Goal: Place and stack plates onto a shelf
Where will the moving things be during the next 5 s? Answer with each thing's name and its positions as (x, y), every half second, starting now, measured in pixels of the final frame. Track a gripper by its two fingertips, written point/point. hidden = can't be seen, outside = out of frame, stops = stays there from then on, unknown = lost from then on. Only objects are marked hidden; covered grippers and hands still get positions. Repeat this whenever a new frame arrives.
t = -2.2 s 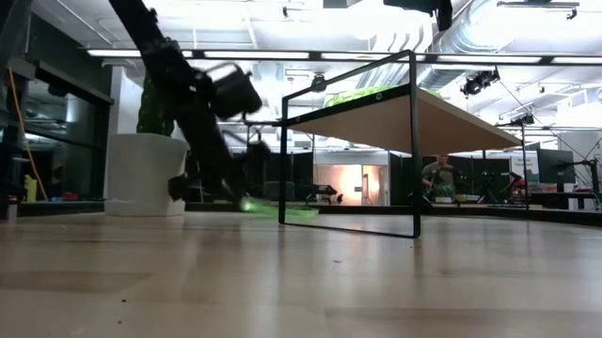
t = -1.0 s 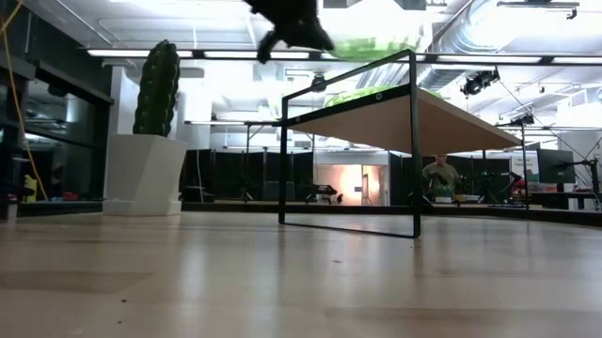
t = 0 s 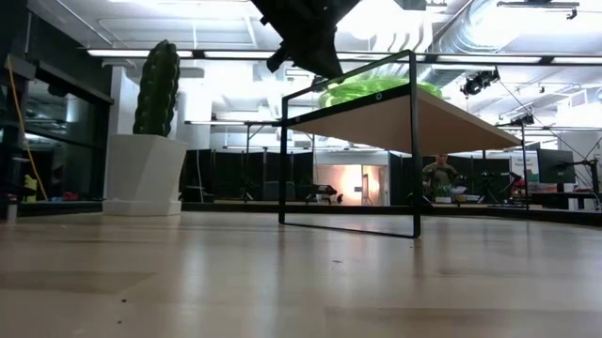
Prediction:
translucent green plate: (381, 92) (387, 93) (387, 93) (387, 93) (387, 92) (387, 92) (395, 96) (407, 101) (411, 103) stops
translucent green plate: (384, 100) (384, 100) (384, 100) (384, 100) (384, 100) (384, 100) (393, 104) (405, 107) (410, 109) stops
robot's left gripper: (339, 80)/(339, 80) (340, 83)/(346, 80) (319, 30)/(328, 19) outside outside outside outside outside outside outside (196, 11)/(196, 11)
robot's right gripper: outside outside outside (395, 37)/(395, 39) (395, 103)/(395, 103) (383, 94)/(383, 94) (385, 109)/(385, 109) (391, 114)/(391, 114) (395, 63)/(395, 63) (424, 13)/(424, 13) outside

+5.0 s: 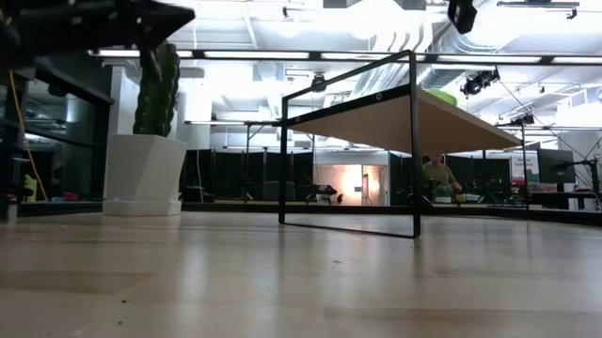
robot's left gripper: (196, 11)/(196, 11) (181, 33)/(181, 33) (179, 37)/(179, 37) (179, 37)/(179, 37) (179, 40)/(179, 39) (173, 67)/(173, 67) (158, 102)/(158, 102) (154, 74)/(154, 74) stops
robot's right gripper: outside outside outside outside (498, 5)/(498, 5) (497, 26)/(497, 26) (496, 69)/(496, 69) stops

